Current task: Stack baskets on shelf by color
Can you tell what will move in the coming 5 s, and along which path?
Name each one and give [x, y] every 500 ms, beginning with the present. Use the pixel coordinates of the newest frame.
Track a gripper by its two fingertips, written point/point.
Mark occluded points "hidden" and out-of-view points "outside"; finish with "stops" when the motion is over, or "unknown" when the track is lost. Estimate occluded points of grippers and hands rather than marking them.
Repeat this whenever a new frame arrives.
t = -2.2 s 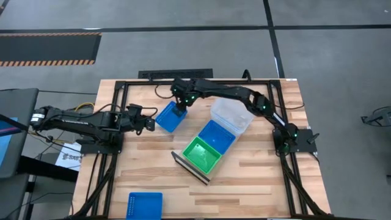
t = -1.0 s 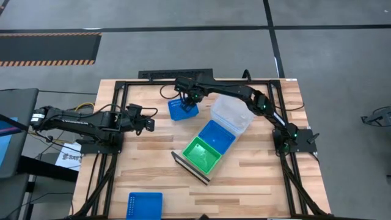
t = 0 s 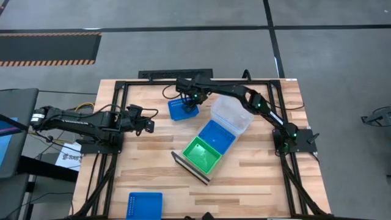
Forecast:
blue plastic basket: [183, 109] [186, 105] [190, 78] [209, 83] [207, 109] [211, 124] [224, 129] [213, 125] [214, 131] stops
robot's left gripper: [149, 118]/[150, 118] [149, 118]/[150, 119] [148, 117]/[150, 117] [150, 119]/[152, 120] [151, 119]/[152, 120] [152, 121]/[153, 121] [153, 121]/[154, 121] [154, 120]/[155, 121] stops
robot's right gripper: [194, 108]/[200, 103] [194, 104]/[194, 104] [200, 72]/[200, 72] [234, 78]/[234, 78] [219, 121]/[219, 121] [234, 122]/[234, 122] [240, 133]/[240, 133] [226, 127]/[227, 127] [230, 133]/[231, 133] [229, 134]/[230, 135] [226, 134]/[230, 135]

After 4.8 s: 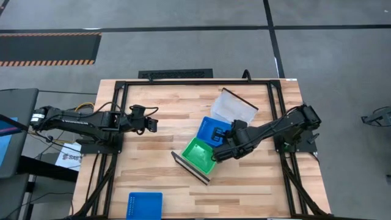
blue plastic basket: [145, 206] [145, 206] [145, 206] [145, 206] [145, 206] [145, 206] [144, 204] [145, 196] [149, 175] [146, 132] [155, 117]
robot's left gripper: [157, 120]/[158, 121] [157, 120]/[158, 121] [157, 126]/[158, 126] [141, 153]/[143, 156] [135, 177]/[135, 186] [141, 184]/[138, 196] [142, 190]/[140, 199] [140, 190]/[140, 190] [141, 175]/[141, 175] [134, 142]/[134, 142] [149, 124]/[149, 124]
robot's right gripper: [227, 134]/[230, 135] [222, 136]/[228, 137] [220, 140]/[228, 140] [223, 148]/[230, 145] [234, 142]/[242, 138] [235, 139]/[242, 135] [235, 140]/[242, 135] [235, 140]/[242, 135] [227, 137]/[233, 132] [204, 125]/[209, 121] [183, 112]/[189, 109]

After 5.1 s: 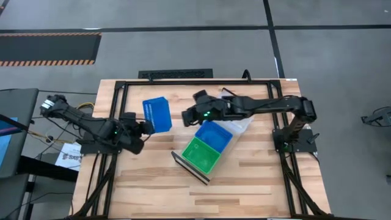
blue plastic basket: [157, 116] [164, 107] [167, 106] [169, 107] [172, 107] [175, 107] [177, 109] [189, 112] [215, 127] [217, 136] [216, 135]
robot's left gripper: [151, 123]/[151, 123] [157, 114]/[157, 114] [159, 112]/[159, 112] [162, 114]/[162, 114] [166, 113]/[166, 113] [167, 112]/[167, 112] [168, 114]/[175, 118] [167, 116]/[173, 123] [161, 111]/[166, 118] stops
robot's right gripper: [183, 113]/[188, 111] [179, 114]/[183, 112] [179, 108]/[184, 106] [178, 106]/[183, 104] [181, 107]/[185, 104] [185, 107]/[185, 107] [186, 107]/[186, 107] [195, 106]/[195, 106] [218, 122]/[218, 122] [221, 127]/[221, 127] [220, 127]/[220, 127]

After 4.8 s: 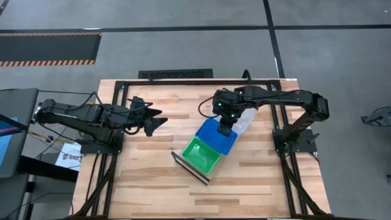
robot's left gripper: [162, 111]/[167, 118] [162, 111]/[167, 118] [162, 111]/[167, 118] [162, 111]/[167, 118] [162, 111]/[167, 118] [162, 111]/[167, 118] [162, 111]/[167, 118] [150, 91]/[153, 98] [135, 96]/[134, 107] [141, 113]/[137, 122] [146, 122]/[143, 131]
robot's right gripper: [220, 128]/[221, 128] [219, 125]/[219, 125] [219, 125]/[220, 124] [219, 126]/[220, 124] [219, 128]/[220, 126] [219, 130]/[221, 126] [215, 127]/[218, 121] [227, 102]/[226, 93] [258, 101]/[255, 90] [254, 120]/[249, 112] [251, 129]/[247, 122]

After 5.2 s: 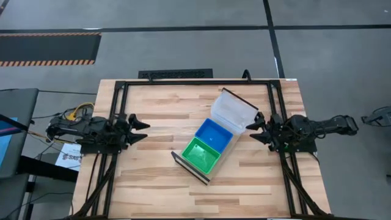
robot's right gripper: [250, 135]/[246, 127] [246, 143]/[243, 136] [248, 147]/[244, 138] stops

